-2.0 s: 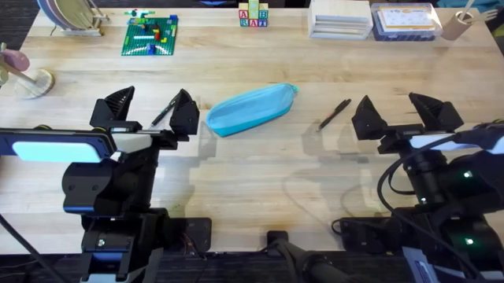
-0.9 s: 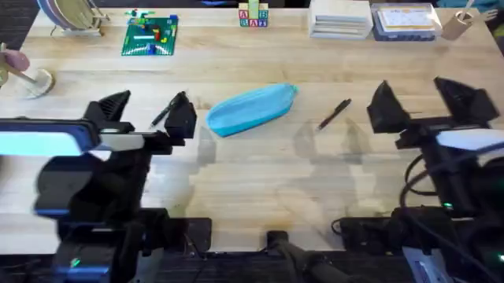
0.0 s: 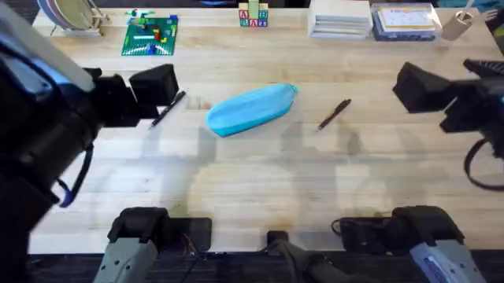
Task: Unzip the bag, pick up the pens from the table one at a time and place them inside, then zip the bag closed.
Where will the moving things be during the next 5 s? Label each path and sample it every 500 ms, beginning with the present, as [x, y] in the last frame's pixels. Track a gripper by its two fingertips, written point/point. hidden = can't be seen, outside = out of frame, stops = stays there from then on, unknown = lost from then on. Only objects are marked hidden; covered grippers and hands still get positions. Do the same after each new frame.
robot's left gripper: [101, 70]/[158, 67] [115, 69]/[167, 67] [133, 84]/[181, 82] [137, 91]/[183, 88] [137, 84]/[184, 88] [157, 73]/[197, 99] [167, 70]/[201, 104] [180, 77]/[205, 119] [192, 82]/[208, 120] [199, 88]/[207, 122] [207, 91]/[212, 122]
robot's right gripper: [411, 60]/[469, 58] [398, 55]/[452, 54] [380, 64]/[427, 63] [374, 64]/[420, 64] stops

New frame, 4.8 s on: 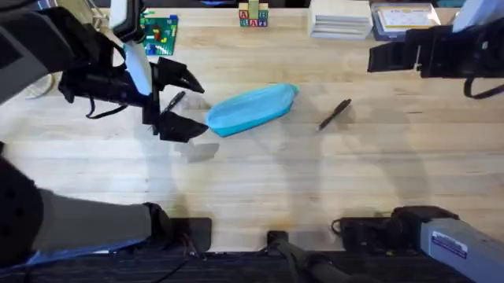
robot's left gripper: [204, 91]/[210, 123] [209, 88]/[214, 118] [212, 87]/[217, 115] [216, 90]/[220, 118] [218, 94]/[221, 122] [218, 99]/[220, 118] [219, 108]/[219, 108] stops
robot's right gripper: [374, 64]/[420, 64] [374, 64]/[420, 64] [374, 64]/[420, 64] [374, 64]/[420, 64] [374, 64]/[420, 64] [374, 64]/[420, 64] [374, 64]/[420, 64] [374, 68]/[420, 60] [357, 80]/[392, 54] [353, 84]/[382, 51] [351, 90]/[376, 52]

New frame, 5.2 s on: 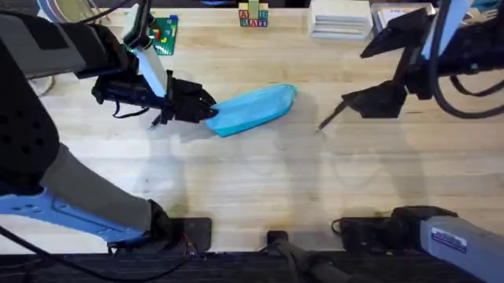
robot's right gripper: [342, 94]/[360, 55] [344, 84]/[357, 46] [334, 67]/[340, 34] [333, 77]/[333, 39] [334, 78]/[331, 38] [325, 84]/[321, 48] [317, 93]/[312, 62] [310, 96]/[305, 66] [298, 101]/[291, 72] stops

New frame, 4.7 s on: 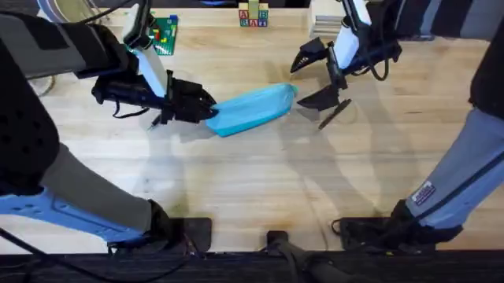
robot's right gripper: [298, 102]/[291, 73] [298, 103]/[290, 74] [294, 105]/[286, 76] [296, 107]/[288, 78] [298, 109]/[290, 81] [297, 105]/[291, 85] [296, 103]/[292, 87] [295, 100]/[291, 86] [293, 93]/[293, 93] [292, 91]/[292, 91] [295, 84]/[295, 84]

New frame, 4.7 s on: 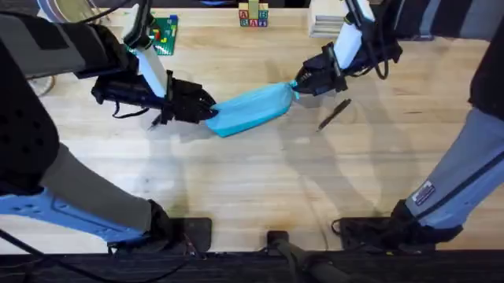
robot's right gripper: [293, 88]/[293, 88] [295, 85]/[295, 85] [294, 81]/[294, 81] [295, 75]/[295, 75] [279, 81]/[279, 81] [261, 91]/[261, 91] [235, 101]/[235, 101] [215, 104]/[215, 104] [215, 104]/[215, 104] [222, 123]/[203, 90] [222, 124]/[202, 89]

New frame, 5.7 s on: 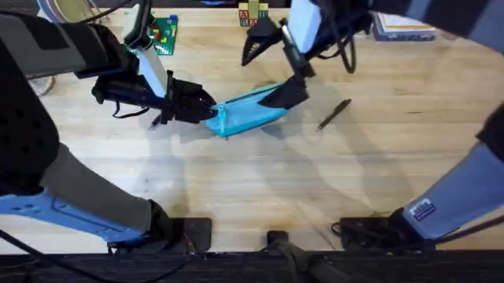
robot's left gripper: [219, 108]/[219, 108] [217, 98]/[220, 119] [217, 95]/[220, 123] [206, 88]/[211, 123] [176, 82]/[198, 116] [162, 79]/[193, 114] stops
robot's right gripper: [258, 103]/[243, 66] [302, 95]/[292, 60] [308, 98]/[298, 63] [308, 98]/[298, 63] [308, 98]/[298, 63] [308, 98]/[298, 63] [300, 75]/[300, 75] [292, 74]/[292, 74] [282, 80]/[282, 80] [275, 90]/[275, 90] [272, 97]/[272, 97]

